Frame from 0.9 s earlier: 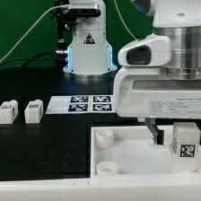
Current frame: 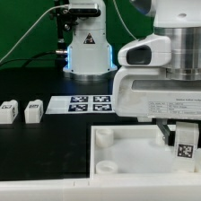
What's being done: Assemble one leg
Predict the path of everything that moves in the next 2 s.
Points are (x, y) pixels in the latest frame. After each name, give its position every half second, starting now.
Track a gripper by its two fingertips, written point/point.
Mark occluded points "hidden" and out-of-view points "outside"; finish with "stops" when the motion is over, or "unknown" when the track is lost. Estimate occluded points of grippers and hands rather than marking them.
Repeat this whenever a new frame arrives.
white table leg with marker tags: (186, 148) (167, 146) (171, 145) stops
white square tabletop with corner sockets: (144, 154) (131, 147) (133, 150) stops
gripper: (175, 144)/(197, 146) (161, 142)/(181, 147) (155, 141)/(181, 148) (156, 129)/outside (157, 127)/outside

